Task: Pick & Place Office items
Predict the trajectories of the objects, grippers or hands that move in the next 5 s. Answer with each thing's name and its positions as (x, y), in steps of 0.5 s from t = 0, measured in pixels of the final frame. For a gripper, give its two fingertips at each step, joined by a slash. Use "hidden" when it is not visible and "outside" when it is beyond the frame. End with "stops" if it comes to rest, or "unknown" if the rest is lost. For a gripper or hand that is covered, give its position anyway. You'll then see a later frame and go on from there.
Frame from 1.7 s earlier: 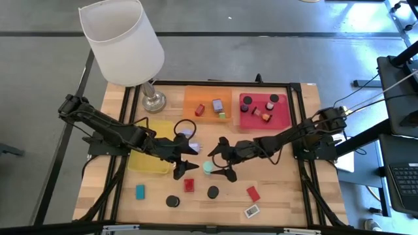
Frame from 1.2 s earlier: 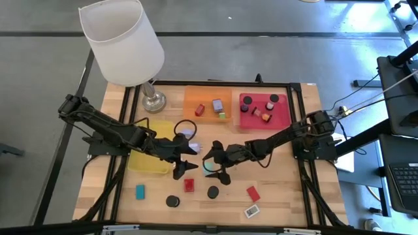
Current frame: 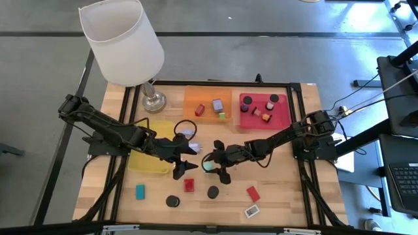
mint green capped bottle: (208, 167) (215, 146) (238, 125) (250, 116) (251, 115) (249, 116) stops
robot's left gripper: (197, 154)/(198, 166) (197, 154)/(198, 166) (197, 154)/(198, 166) (197, 150)/(199, 162) (197, 147)/(199, 160) (197, 147)/(199, 160) (197, 147)/(199, 160) (197, 144)/(200, 156) (197, 144)/(201, 156) (210, 161)/(211, 173) (213, 167)/(213, 180)
robot's right gripper: (205, 171)/(204, 162) (207, 157)/(208, 148) (234, 116)/(238, 109) (250, 112)/(256, 109) (247, 111)/(254, 108) (245, 113)/(252, 110) (243, 112)/(251, 108) (244, 121)/(252, 115) (245, 145)/(248, 137) (255, 172)/(252, 162) (265, 194)/(259, 181)

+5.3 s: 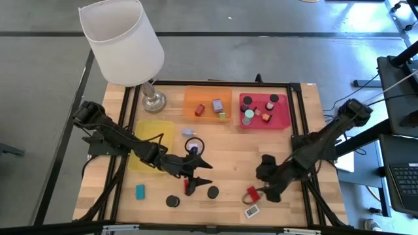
flat red eraser: (253, 194) hidden hidden hidden hidden (238, 127) (228, 106) (221, 97) (218, 96) stops
robot's left gripper: (213, 169)/(212, 182) (208, 185)/(204, 198) (205, 191)/(199, 203) (205, 192)/(197, 203) (216, 174)/(210, 187) (214, 116)/(221, 130) (209, 109)/(218, 122) (209, 94)/(219, 107) (209, 91)/(219, 103) (212, 93)/(219, 102) (215, 97)/(218, 101)
robot's right gripper: (258, 191)/(257, 177) (250, 193)/(261, 188) (249, 195)/(260, 190) (253, 194)/(258, 191) (237, 167)/(243, 165) (239, 123)/(244, 121) (225, 109)/(228, 105) (217, 96)/(219, 92) stops

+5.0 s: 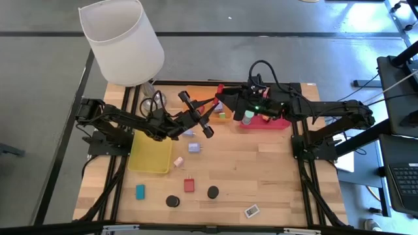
flat red eraser: (218, 94) (218, 94) (219, 93) (219, 93) (219, 91) (218, 95) (213, 104) (209, 114) (199, 122) (181, 127) (170, 130)
robot's left gripper: (215, 97)/(218, 101) (215, 98)/(217, 101) (213, 95)/(219, 103) (216, 94)/(220, 102) (216, 94)/(219, 99) (216, 94)/(219, 98) (213, 89)/(215, 93) (204, 102)/(207, 104) (201, 130)/(204, 133) (194, 117)/(196, 120) (154, 131)/(156, 133)
robot's right gripper: (216, 95)/(218, 91) (216, 95)/(218, 91) (216, 95)/(218, 91) (216, 94)/(218, 90) (216, 93)/(219, 89) (216, 93)/(219, 88) (215, 93)/(220, 86) (227, 99)/(233, 92) (230, 102)/(235, 94) stops

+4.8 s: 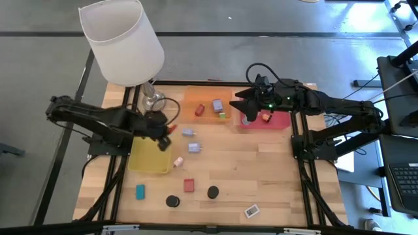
flat red eraser: (170, 130) hidden hidden hidden hidden (153, 133) stops
slim lavender charger plug: (187, 133) (187, 133) (187, 133) (187, 133) (187, 133) (187, 133) (188, 133) (191, 132) (197, 127) hidden hidden
robot's left gripper: (169, 130)/(171, 133) (152, 135)/(155, 136) (150, 132)/(152, 134) (149, 132)/(153, 135) (166, 130)/(171, 136) (186, 134)/(186, 144) (187, 129)/(186, 138) (189, 129)/(188, 136) (198, 125)/(198, 129) (195, 96)/(199, 99) (194, 102)/(198, 105)

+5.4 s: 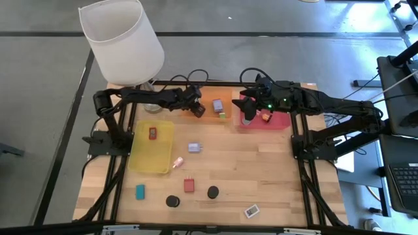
square lavender charger plug: (194, 148) (194, 148) (194, 148) (194, 147) (195, 145) (200, 136) (212, 108) hidden hidden hidden hidden
robot's left gripper: (193, 101)/(198, 105) (201, 114)/(204, 121) (200, 141)/(200, 153) (196, 142)/(197, 155) (195, 142)/(196, 151) (201, 141)/(202, 149) (209, 103)/(214, 110) (198, 91)/(206, 93) (197, 96)/(205, 99) stops

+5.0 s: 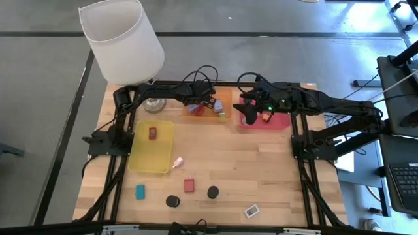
robot's left gripper: (197, 95)/(205, 98) (205, 102)/(213, 106) (191, 135)/(199, 143) (182, 151)/(189, 160) (179, 156)/(184, 164) (178, 160)/(181, 166) (184, 155)/(186, 159) (200, 109)/(204, 113) (197, 96)/(201, 99) (193, 95)/(197, 97) (193, 95)/(198, 98)

